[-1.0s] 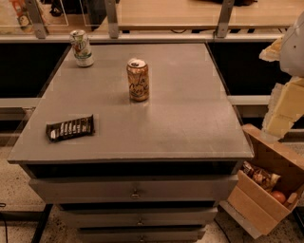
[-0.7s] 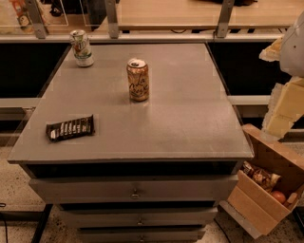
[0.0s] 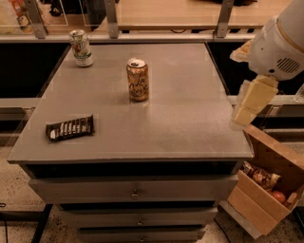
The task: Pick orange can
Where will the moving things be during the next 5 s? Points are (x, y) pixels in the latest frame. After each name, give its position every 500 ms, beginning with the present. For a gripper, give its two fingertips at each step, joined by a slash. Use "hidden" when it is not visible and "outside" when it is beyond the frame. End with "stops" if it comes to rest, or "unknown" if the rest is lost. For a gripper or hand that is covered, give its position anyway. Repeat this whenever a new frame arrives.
robot gripper: (235, 127)/(231, 56) (214, 117)/(214, 51) (197, 106)/(199, 44) (190, 104)/(193, 44) (176, 101)/(180, 48) (167, 96)/(173, 48) (160, 92)/(165, 48) (156, 88)/(159, 46) (156, 87)/(156, 41) (150, 89)/(152, 39) (144, 90)/(149, 37)

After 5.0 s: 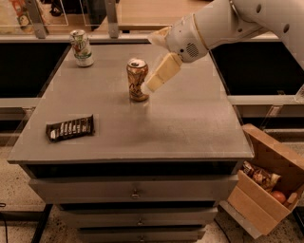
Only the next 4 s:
orange soda can: (138, 80) (138, 80) (138, 80) (138, 80) (138, 80) (138, 80) (136, 80) (134, 76) (131, 67)
robot gripper: (144, 90)/(149, 37) (143, 88)/(149, 37) (144, 87)/(151, 38) (144, 91)/(151, 45) (138, 96)/(146, 52) (129, 93)/(137, 55) (122, 86)/(127, 59) (119, 80)/(124, 56) (115, 70)/(121, 47)

